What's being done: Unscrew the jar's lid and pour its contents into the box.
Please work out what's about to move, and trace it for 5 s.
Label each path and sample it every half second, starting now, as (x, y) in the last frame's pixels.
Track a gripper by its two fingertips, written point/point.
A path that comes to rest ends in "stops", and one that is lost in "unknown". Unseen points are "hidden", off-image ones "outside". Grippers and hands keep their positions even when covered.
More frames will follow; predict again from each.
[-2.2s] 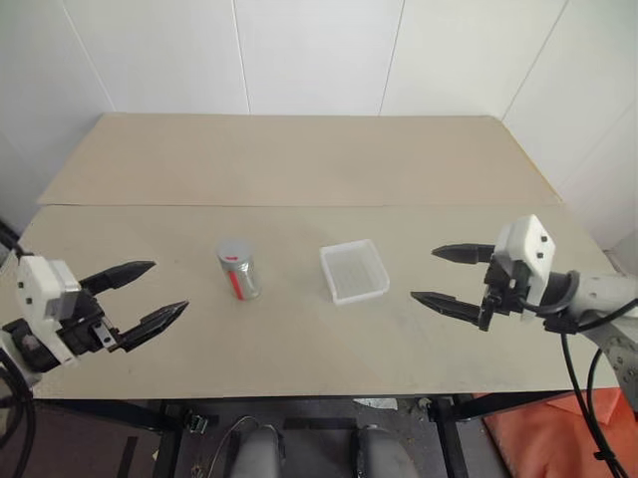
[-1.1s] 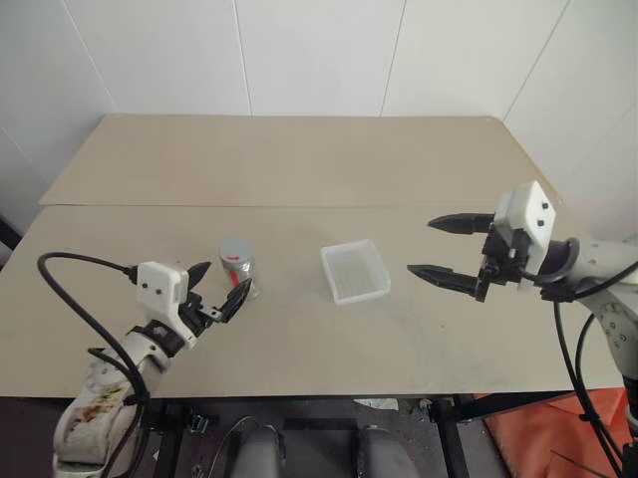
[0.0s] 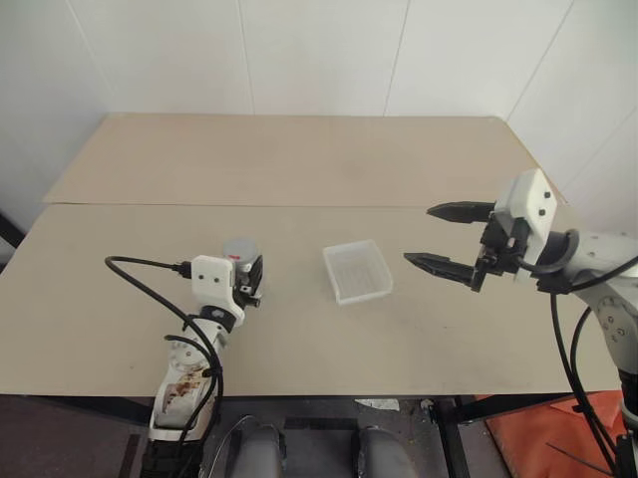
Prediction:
silver jar with red stripe: (240, 273) (269, 253) (300, 231) (314, 242) (313, 254) (311, 268) (294, 258) (281, 252) (273, 253) (265, 255) (272, 253)
gray lid with red mark: (234, 253) (267, 226) (297, 197) (312, 209) (310, 221) (310, 237) (292, 228) (278, 222) (270, 223) (262, 226) (269, 224)
left gripper: (221, 258)/(261, 255) (262, 233)/(290, 243) (310, 205)/(323, 230) (321, 213)/(334, 243) (324, 227)/(333, 259) (325, 244)/(330, 280) (307, 232)/(314, 265) (293, 225)/(302, 256) (285, 226)/(294, 258) (277, 228)/(286, 261) (283, 227)/(292, 259)
right gripper: (426, 211)/(404, 255) (378, 192)/(356, 235) (319, 168)/(297, 210) (307, 179)/(284, 219) (294, 196)/(288, 235) (283, 217)/(300, 259) (294, 191)/(292, 240) (304, 177)/(289, 228) (313, 180)/(295, 224) (333, 180)/(310, 218) (306, 183)/(284, 224)

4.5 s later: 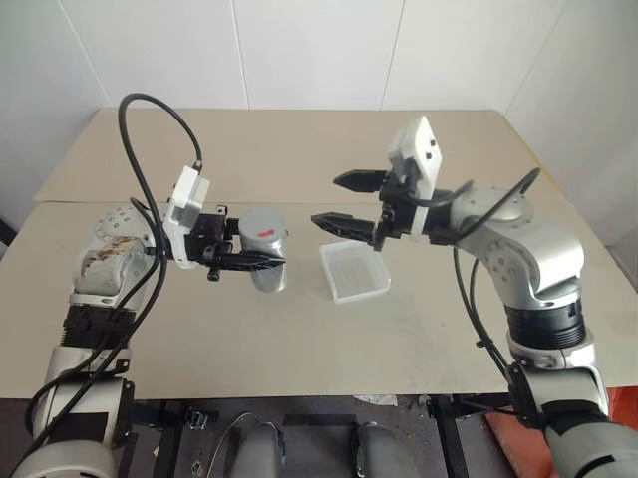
silver jar with red stripe: (265, 255) (272, 253) (278, 252) (278, 252) (271, 254) (277, 255) (282, 253) (280, 251) (275, 254) stops
gray lid with red mark: (262, 226) (269, 224) (275, 222) (275, 223) (268, 227) (274, 226) (278, 223) (276, 222) (271, 225) stops
left gripper: (277, 228)/(286, 261) (283, 227)/(292, 259) (289, 225)/(298, 257) (289, 225)/(298, 257) (282, 228)/(292, 260) (288, 228)/(298, 260) (292, 227)/(302, 258) (290, 226)/(300, 256) (285, 228)/(295, 259) stops
right gripper: (333, 180)/(310, 218) (306, 183)/(284, 224) (278, 186)/(258, 230) (283, 183)/(263, 226) (320, 178)/(302, 219) (292, 183)/(274, 228) (262, 190)/(242, 235) (268, 192)/(249, 237) (297, 195)/(279, 238) (306, 197)/(289, 241) (277, 198)/(257, 244)

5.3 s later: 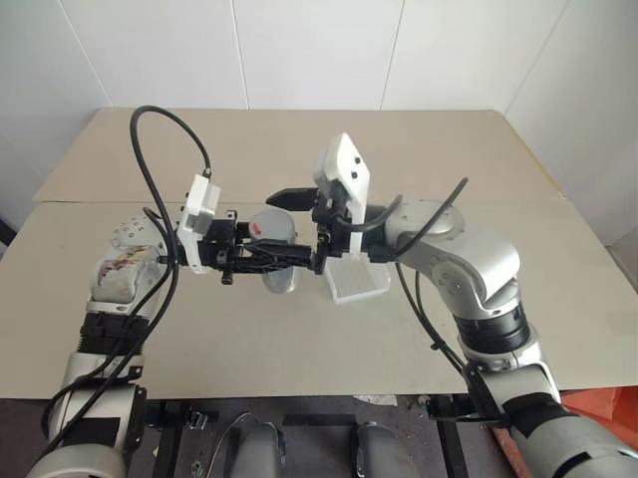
silver jar with red stripe: (276, 257) (275, 257) (276, 256) (279, 230) (311, 190) (382, 206) (365, 199) (283, 179) (267, 193) (363, 201) (376, 203)
gray lid with red mark: (272, 227) (270, 225) (344, 187) (430, 271) (431, 281) stops
left gripper: (286, 231)/(296, 263) (286, 231)/(296, 263) (287, 234)/(297, 263) (287, 209)/(301, 230) (311, 175)/(325, 168) (397, 215)/(405, 221) (383, 204)/(389, 208) (271, 164)/(300, 184) (255, 177)/(284, 193) (380, 206)/(386, 210) (391, 210)/(398, 214)
right gripper: (265, 201)/(242, 245) (257, 205)/(241, 238) (335, 168)/(316, 194) (424, 252)/(403, 263) (413, 235)/(386, 256) (390, 227)/(369, 254) (393, 235)/(372, 265) (432, 251)/(411, 285) (434, 248)/(413, 282) (435, 237)/(412, 272) (437, 232)/(411, 267)

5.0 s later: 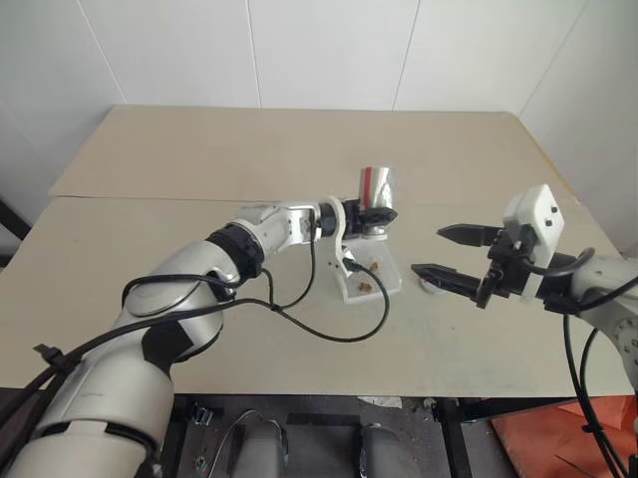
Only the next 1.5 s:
silver jar with red stripe: (376, 203) (336, 209) (292, 222) (264, 233)
left gripper: (391, 210)/(398, 214) (342, 208)/(358, 213) (285, 211)/(313, 217) (243, 210)/(290, 225)
right gripper: (437, 232)/(411, 267) (431, 230)/(407, 265) (424, 228)/(402, 263) (418, 226)/(397, 263)

